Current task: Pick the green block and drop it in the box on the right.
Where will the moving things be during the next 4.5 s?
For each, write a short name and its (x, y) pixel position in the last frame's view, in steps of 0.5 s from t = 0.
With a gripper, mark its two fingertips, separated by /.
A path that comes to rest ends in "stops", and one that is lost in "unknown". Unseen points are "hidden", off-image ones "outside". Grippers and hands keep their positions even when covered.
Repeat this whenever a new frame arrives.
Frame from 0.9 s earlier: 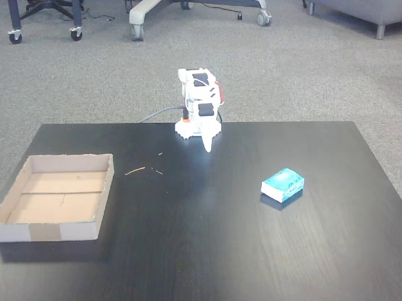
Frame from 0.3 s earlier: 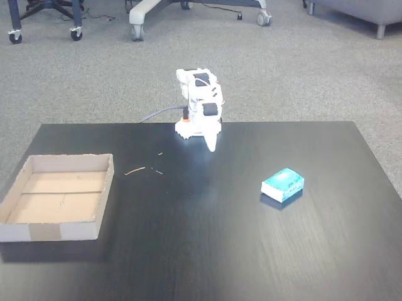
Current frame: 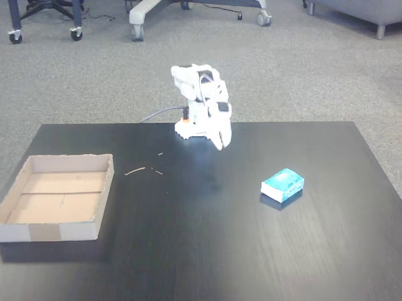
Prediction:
blue-green block: (283, 185) (283, 185) (283, 185) (281, 184) (163, 86) (63, 149) (51, 179) (46, 191) stops
white robot gripper: (220, 150)/(225, 147) (263, 156)/(296, 152) (268, 181)/(305, 184) (273, 179)/(296, 187) (155, 82)/(174, 88) (54, 142)/(60, 152) (45, 147)/(57, 158) (115, 136)/(123, 143) (197, 134)/(198, 135) (209, 150)/(210, 151)

